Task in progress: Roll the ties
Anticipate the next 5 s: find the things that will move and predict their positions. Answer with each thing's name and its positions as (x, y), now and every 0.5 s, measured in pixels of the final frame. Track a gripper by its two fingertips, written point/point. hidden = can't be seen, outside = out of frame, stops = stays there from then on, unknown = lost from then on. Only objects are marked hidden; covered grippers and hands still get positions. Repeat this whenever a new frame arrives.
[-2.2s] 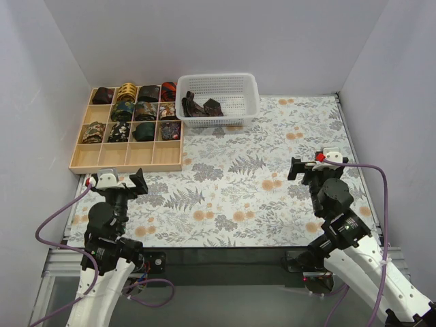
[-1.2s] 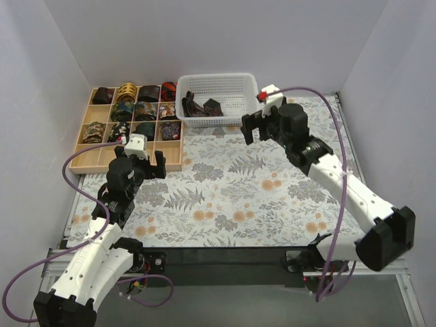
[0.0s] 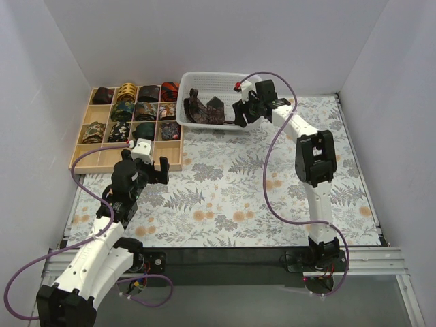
dark brown patterned tie: (205, 111) (208, 117) (209, 119) (216, 120) (227, 121) (244, 128) (260, 143) (265, 158) (265, 161) (265, 161) (275, 157)
white plastic basket: (219, 101) (220, 114) stops
robot's right gripper: (235, 122)/(243, 116) (228, 134)/(235, 128) (230, 142)/(236, 137) (235, 137)/(235, 137) (239, 98)/(239, 98) (278, 117)/(278, 117) (335, 123)/(336, 123) (307, 160)/(331, 158) (257, 161)/(275, 153) (249, 157)/(260, 149) (260, 149)/(260, 149)

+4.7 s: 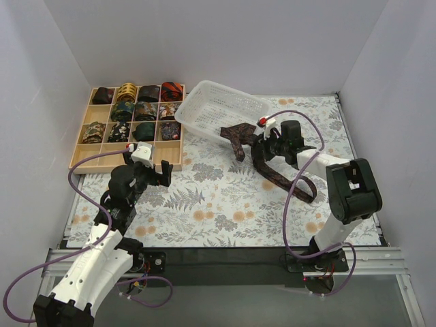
dark brown patterned tie: (265, 161) (283, 153) (291, 178) (291, 180) (291, 180) (289, 178) (289, 178) (286, 179) (282, 180) (279, 180) (286, 174)
white plastic basket: (223, 115) (223, 115) (223, 115) (223, 114) (223, 109) (221, 101) stops
robot's left gripper: (159, 165)/(175, 159) (158, 165)/(175, 159) (160, 165)/(176, 159) (174, 159)/(188, 151) (166, 163)/(182, 155) (165, 163)/(181, 155) (165, 163)/(181, 155) (168, 164)/(183, 156) stops
robot's right gripper: (253, 152)/(253, 151) (286, 143)/(286, 143) (304, 177)/(305, 178) (271, 169)/(286, 168) (242, 155)/(250, 154) (236, 133)/(244, 134) (253, 125)/(264, 127) (280, 174)/(297, 176) (286, 191)/(304, 193) (279, 197)/(288, 198) (267, 199)/(274, 199)

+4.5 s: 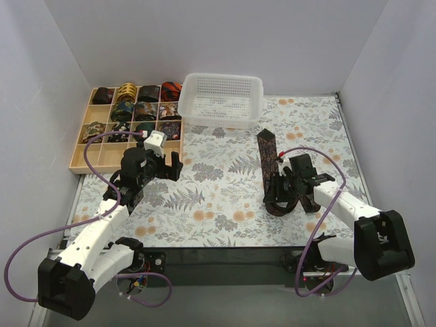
dark brown patterned tie: (279, 181) (285, 174) (292, 168) (298, 162) (295, 159) (280, 154) (275, 155) (273, 155) (272, 154) (268, 157) (261, 165)
robot's left gripper: (170, 165)/(185, 158) (170, 165)/(186, 158) (170, 165)/(186, 158) (171, 165)/(187, 158) (172, 165)/(187, 159) (172, 165)/(188, 159) (183, 175)/(195, 165) (219, 185)/(230, 173) (226, 181)/(232, 174) (222, 177)/(222, 177) (213, 190)/(213, 190)
robot's right gripper: (264, 200)/(270, 200) (263, 199)/(268, 199) (288, 138)/(288, 138) (302, 158)/(318, 164) (294, 192)/(310, 199) (221, 196)/(234, 197) (211, 177)/(227, 175) (270, 159)/(285, 162) (288, 147)/(298, 153) (300, 142)/(309, 150) (278, 144)/(289, 151)

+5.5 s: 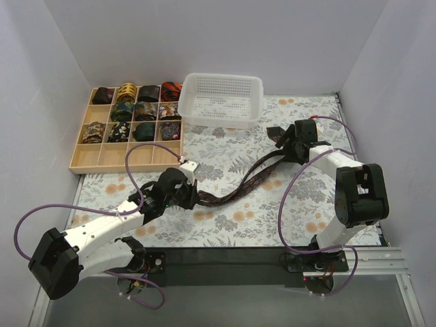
dark brown patterned tie: (259, 173) (258, 175) (256, 176) (242, 164) (236, 193) (243, 193) (244, 190) (253, 178) stops
robot's left gripper: (205, 199)/(205, 199) (200, 207)/(200, 207) (193, 202)/(193, 202) (184, 172)/(184, 172) (178, 192)/(178, 192) (169, 194)/(169, 194) (166, 197)/(166, 196) (173, 187)/(173, 187) (167, 195)/(175, 185) (163, 197)/(171, 188) (163, 193)/(172, 184)
robot's right gripper: (279, 146)/(291, 155) (281, 152)/(293, 162) (284, 150)/(284, 150) (283, 116)/(283, 116) (282, 169)/(286, 171) (300, 171)/(312, 178) (296, 167)/(305, 173) (302, 150)/(309, 157) (266, 153)/(275, 153) (217, 173)/(221, 166) (214, 185)/(216, 179)

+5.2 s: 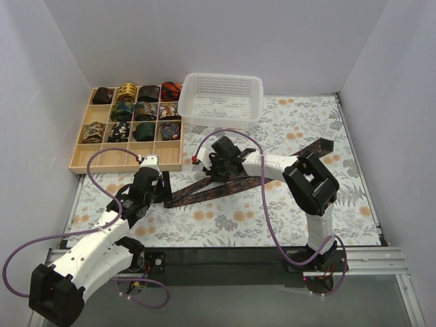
robot's left gripper: (163, 193)/(173, 184) (164, 193)/(173, 184) (168, 196)/(175, 188) (174, 195)/(177, 191) (180, 196)/(180, 195) (184, 200)/(184, 200) (183, 200)/(183, 200) (181, 200)/(181, 200) (180, 200)/(181, 199) (177, 192)/(191, 183) (216, 185)/(232, 189)
robot's right gripper: (213, 181)/(213, 180) (215, 181)/(215, 181) (224, 191)/(224, 191) (229, 184)/(229, 184) (230, 186)/(233, 181) (280, 148)/(286, 147) (303, 150)/(307, 152) (315, 152)/(317, 154) (315, 147)/(318, 150) (244, 154)/(252, 149) (261, 163)/(282, 158)

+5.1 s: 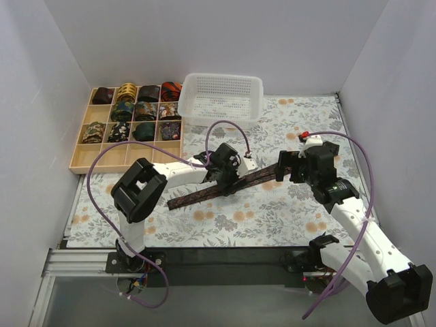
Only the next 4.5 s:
robot's left gripper: (230, 188)/(241, 193) (235, 190)/(241, 193) (205, 177)/(215, 174) (177, 195)/(178, 194) (180, 201)/(180, 201) (181, 202)/(181, 202) (179, 200)/(180, 199) (174, 205)/(177, 201) (180, 202)/(181, 201) (182, 196)/(182, 196)
robot's right gripper: (276, 169)/(299, 168) (276, 170)/(299, 170) (248, 176)/(262, 172) (203, 190)/(207, 187) (189, 198)/(190, 197) (188, 200)/(189, 199) (190, 200)/(190, 200) stops

